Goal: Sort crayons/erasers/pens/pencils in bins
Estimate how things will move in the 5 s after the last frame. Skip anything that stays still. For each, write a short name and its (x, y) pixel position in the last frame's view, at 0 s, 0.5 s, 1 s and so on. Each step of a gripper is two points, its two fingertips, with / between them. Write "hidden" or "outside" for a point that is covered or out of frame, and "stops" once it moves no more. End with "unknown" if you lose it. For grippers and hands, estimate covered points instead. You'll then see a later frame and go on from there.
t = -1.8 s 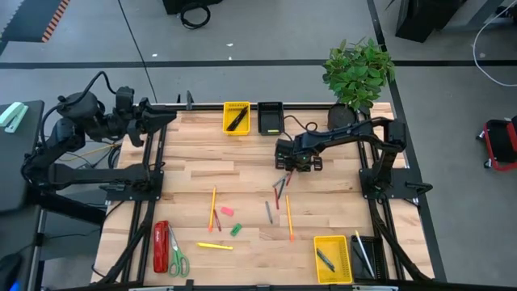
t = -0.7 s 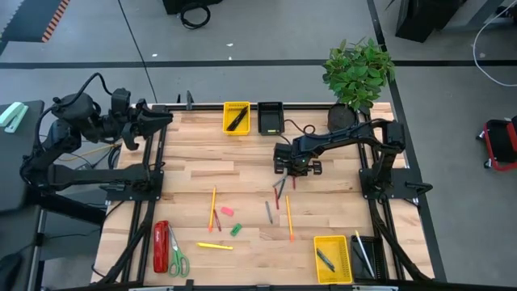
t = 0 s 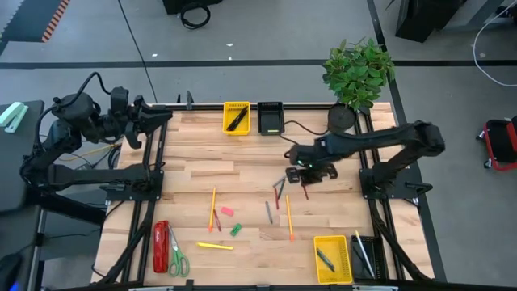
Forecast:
reddish-brown crayon: (305, 190) (326, 237) (341, 268) hidden hidden (338, 254) stops
robot's left gripper: (175, 111)/(175, 114) (175, 112)/(175, 116) (176, 117)/(175, 119) (174, 108)/(174, 109) (174, 109)/(174, 110) (177, 111)/(177, 113) (172, 102)/(172, 105) (168, 100)/(168, 105) (167, 101)/(166, 106) stops
robot's right gripper: (303, 186)/(304, 186) (326, 238)/(327, 237) (336, 262)/(337, 261) (329, 255)/(331, 253) (328, 255)/(333, 253) (299, 222)/(305, 221) (274, 194)/(280, 194) (253, 177)/(259, 177) (261, 178)/(268, 180) (276, 190)/(283, 191) (278, 189)/(285, 190)

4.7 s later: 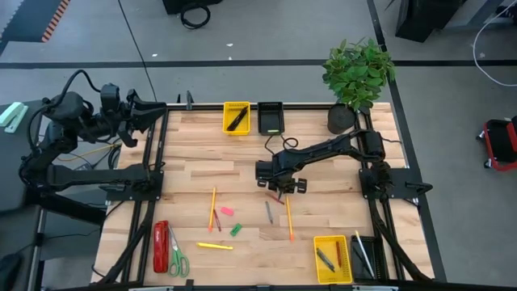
dark green crayon: (281, 190) (282, 189) (282, 188) (298, 211) (311, 230) hidden hidden (339, 255) stops
robot's left gripper: (169, 104)/(169, 109) (168, 104)/(168, 109) (168, 104)/(168, 109) (154, 97)/(154, 103) (157, 103)/(157, 108) (173, 105)/(174, 107) (187, 126)/(189, 127) (197, 131)/(199, 133) (202, 122)/(203, 124) (203, 124)/(204, 127) (201, 113)/(203, 114)
robot's right gripper: (277, 192)/(283, 193) (279, 188)/(285, 189) (281, 186)/(283, 186) (289, 189)/(290, 189) (319, 241)/(320, 240) (336, 266)/(339, 263) (326, 253)/(332, 248) (285, 208)/(290, 203) (260, 165)/(262, 159) (255, 170)/(255, 164) (253, 169)/(253, 163)

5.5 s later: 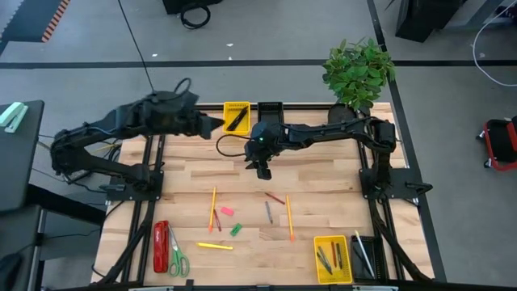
gray crayon: hidden hidden hidden (262, 162) hidden hidden hidden hidden (291, 167) (321, 194) (331, 215)
robot's left gripper: (222, 121)/(224, 121) (226, 131)/(228, 133) (226, 149)/(227, 150) (227, 161)/(228, 162) (227, 162)/(228, 163) (228, 160)/(228, 161) (228, 160)/(228, 161) (226, 158)/(227, 159) (225, 155)/(225, 156) (224, 118)/(225, 119) (227, 120)/(227, 120)
robot's right gripper: (246, 168)/(245, 162) (245, 166)/(244, 160) (246, 165)/(245, 158) (260, 165)/(259, 159) (266, 168)/(265, 163) (264, 171)/(264, 167) (265, 168)/(265, 167) (267, 165)/(267, 164) (289, 165)/(290, 164) (323, 196)/(323, 195) (331, 219)/(331, 219)

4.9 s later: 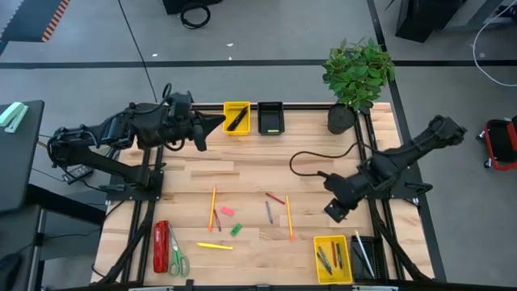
gray crayon: (331, 215) hidden hidden hidden hidden (329, 264) stops
robot's left gripper: (225, 116)/(225, 117) (229, 143)/(229, 143) (227, 155)/(226, 155) (225, 159)/(225, 160) (226, 156)/(226, 156) (226, 155)/(226, 155) (232, 169)/(232, 170) (239, 160)/(239, 161) (240, 148)/(241, 149) (240, 133)/(241, 134) (240, 134)/(240, 135)
robot's right gripper: (332, 216)/(333, 215) (337, 254)/(338, 254) (334, 261)/(335, 261) (330, 257)/(334, 255) (310, 228)/(313, 225) (278, 200)/(280, 194) (273, 196)/(274, 191) (270, 199)/(271, 194) (267, 196)/(269, 192) (266, 194)/(268, 189) (271, 200)/(273, 195)

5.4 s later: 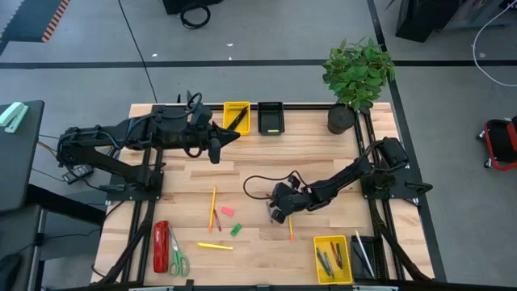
red crayon: (275, 198) (277, 197) (298, 198) (331, 243) (337, 262) stops
robot's left gripper: (240, 134)/(240, 135) (239, 127)/(240, 128) (238, 122)/(239, 123) (239, 124)/(239, 124) (241, 144)/(241, 145) (233, 163)/(233, 164) (231, 167)/(231, 168) (234, 160)/(234, 161) (229, 158)/(229, 158) (205, 150)/(205, 151) (206, 151)/(206, 152)
robot's right gripper: (273, 199)/(274, 197) (270, 196)/(271, 194) (295, 193)/(296, 192) (331, 245)/(332, 244) (331, 261)/(332, 260) (327, 256)/(328, 256) (327, 258)/(329, 258) (328, 262)/(333, 259) (324, 260)/(330, 257) (322, 259)/(328, 257) (316, 265)/(322, 262)

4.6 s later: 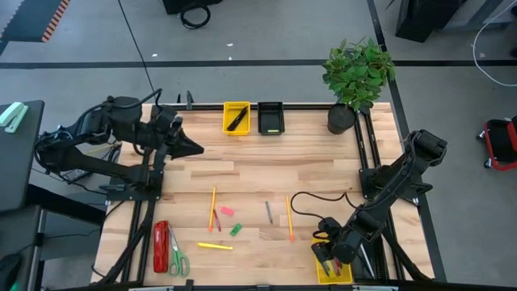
robot's right gripper: (320, 258)/(326, 256) (316, 265)/(322, 263) (318, 266)/(322, 263) (320, 268)/(324, 265) (324, 271)/(328, 268) (321, 268)/(326, 265) (321, 268)/(326, 265) (322, 269)/(326, 266) (318, 266)/(323, 263) (318, 266)/(323, 263) (322, 271)/(327, 268)

